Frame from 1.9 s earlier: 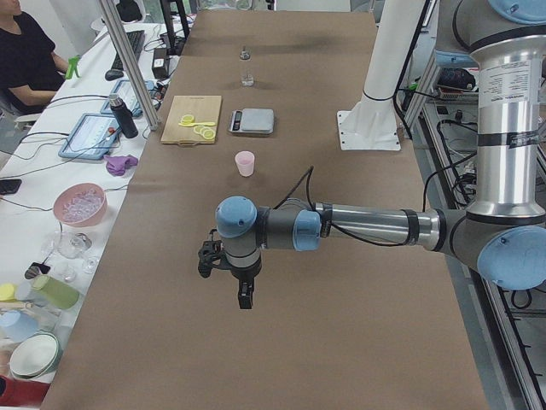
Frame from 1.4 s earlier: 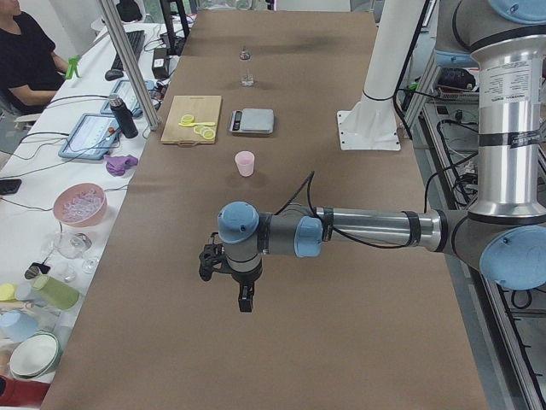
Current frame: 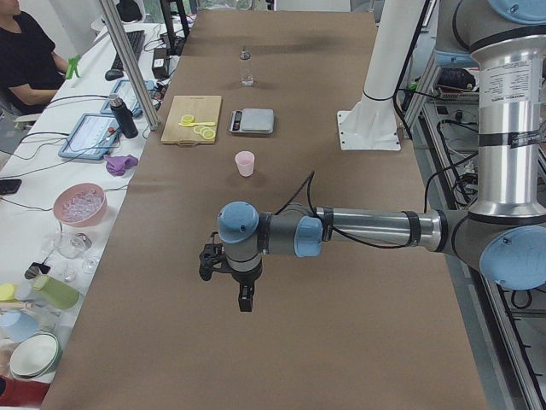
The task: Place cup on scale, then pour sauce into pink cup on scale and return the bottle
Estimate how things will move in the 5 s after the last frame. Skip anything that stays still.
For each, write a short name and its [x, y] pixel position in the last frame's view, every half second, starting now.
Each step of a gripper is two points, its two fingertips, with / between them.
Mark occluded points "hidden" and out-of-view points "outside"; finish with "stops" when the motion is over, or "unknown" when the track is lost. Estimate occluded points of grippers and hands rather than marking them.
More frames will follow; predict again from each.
pink plastic cup: [245, 163] [245, 163] [245, 163] [245, 163] [245, 163] [245, 163] [245, 164] [245, 162] [244, 159] [242, 151] [238, 126]
robot's left gripper: [248, 306]/[252, 276] [246, 302]/[250, 272] [226, 267]/[233, 238] [222, 202]/[223, 178] [240, 169]/[237, 150] [246, 173]/[242, 155] [248, 175]/[245, 158] [246, 173]/[244, 161] [245, 170]/[244, 166] [245, 158]/[245, 158] [241, 130]/[241, 130]

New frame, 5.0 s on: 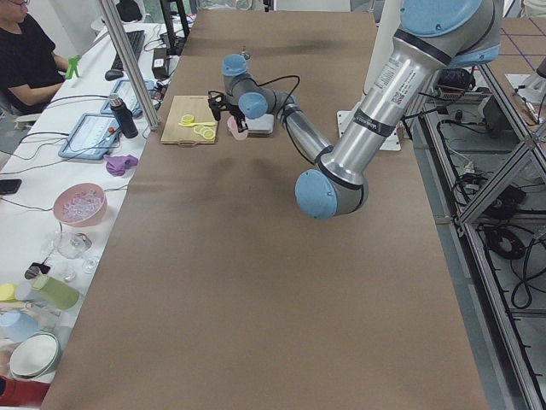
pink plastic cup: [237, 127] [243, 119] [249, 110] [252, 108] stops
robot's left gripper: [241, 133]/[241, 133] [248, 113]/[248, 112] [253, 107]/[253, 107] [257, 110]/[257, 110] [257, 113]/[256, 112] [258, 111]/[253, 100] [258, 115]/[252, 100] [257, 120]/[251, 104] [256, 124]/[250, 107] stops
robot's right gripper: [268, 13]/[270, 7] [268, 13]/[269, 8] [268, 14]/[270, 8] [268, 14]/[270, 9] [268, 14]/[269, 9] [265, 13]/[266, 8] [267, 13]/[264, 7] [273, 36]/[269, 27] [272, 54]/[268, 45] [268, 58]/[263, 51] [262, 59]/[258, 50]

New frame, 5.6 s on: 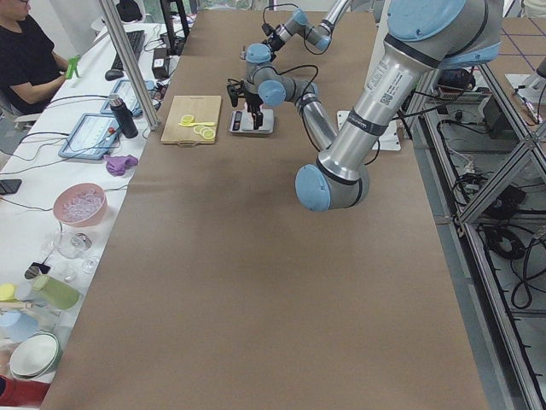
clear glass sauce bottle: [247, 68] [247, 68] [247, 68] [247, 68] [247, 68] [246, 68] [245, 68] [240, 62] [239, 55] [241, 51] [244, 54]
robot's left gripper: [256, 129]/[250, 113] [256, 130]/[250, 114] [256, 131]/[250, 115] [256, 131]/[250, 115] [256, 131]/[250, 115] [256, 131]/[250, 115] [256, 132]/[250, 116] [256, 131]/[250, 116] [256, 131]/[250, 115] [255, 131]/[250, 115] [248, 140]/[246, 123]
robot's right gripper: [259, 67]/[255, 58] [257, 71]/[252, 63] [254, 74]/[249, 65] [251, 77]/[247, 67] [250, 77]/[246, 68] [249, 77]/[245, 68] [246, 76]/[243, 70] [240, 70]/[237, 63] [237, 64]/[234, 56] [244, 61]/[239, 52] [249, 66]/[243, 54]

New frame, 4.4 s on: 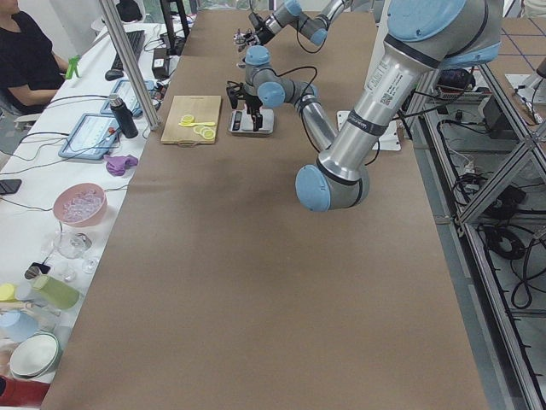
clear glass sauce bottle: [241, 50] [244, 53] [247, 57] [249, 60] [247, 67] [245, 73] [243, 77] [242, 76] stops
robot's left gripper: [255, 131]/[250, 115] [250, 135]/[247, 119] [233, 169]/[237, 152] [216, 213]/[227, 193] [213, 240]/[225, 219] [214, 256]/[225, 234] [216, 261]/[227, 238] stops
robot's right gripper: [243, 61]/[238, 52] [248, 65]/[242, 54] [249, 65]/[243, 53] [248, 68]/[242, 56] [244, 75]/[238, 63] [244, 80]/[238, 70] [242, 82]/[236, 72] [241, 79]/[235, 70] [240, 76]/[234, 68] stops

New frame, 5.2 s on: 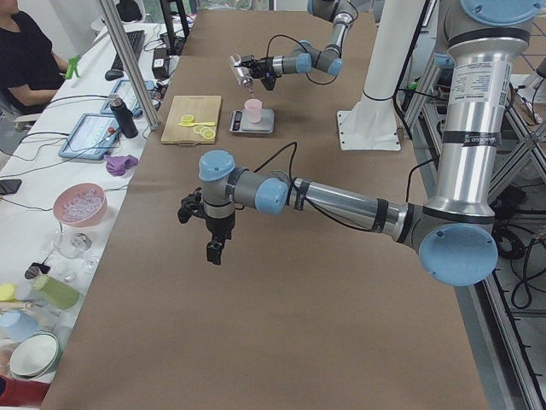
clear glass sauce bottle: [241, 73] [243, 74] [245, 75] [243, 65] [241, 59] stops
robot's left gripper: [217, 263]/[227, 240] [217, 263]/[227, 239] [216, 259]/[226, 236] stops
robot's right gripper: [240, 73]/[235, 66] [242, 78]/[236, 67] [243, 82]/[238, 69] [244, 74]/[239, 61] [241, 64]/[238, 53] [243, 64]/[241, 56] [241, 66]/[239, 57] [239, 68]/[238, 60] [239, 68]/[237, 61] [239, 68]/[237, 61] [247, 67]/[245, 58]

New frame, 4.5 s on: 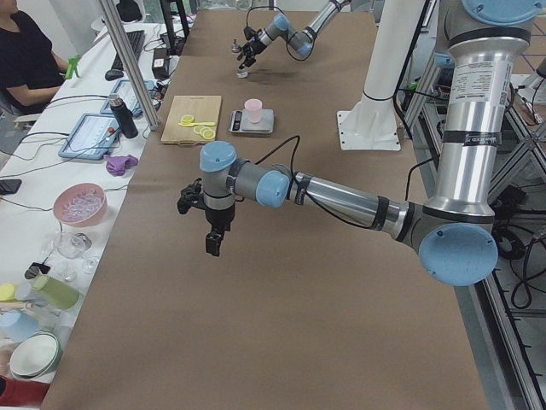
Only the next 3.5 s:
robot's left gripper: [216, 255]/[226, 232] [216, 255]/[227, 231] [216, 255]/[227, 232] [216, 256]/[227, 233] [217, 255]/[227, 232] [219, 267]/[228, 242] [227, 298]/[234, 268] [229, 303]/[235, 272]
robot's right gripper: [239, 68]/[238, 61] [248, 67]/[246, 58] [268, 59]/[264, 51] [270, 43]/[269, 37] [256, 25]/[257, 19] [255, 18]/[255, 11] [260, 17]/[261, 11] [264, 13]/[266, 7]

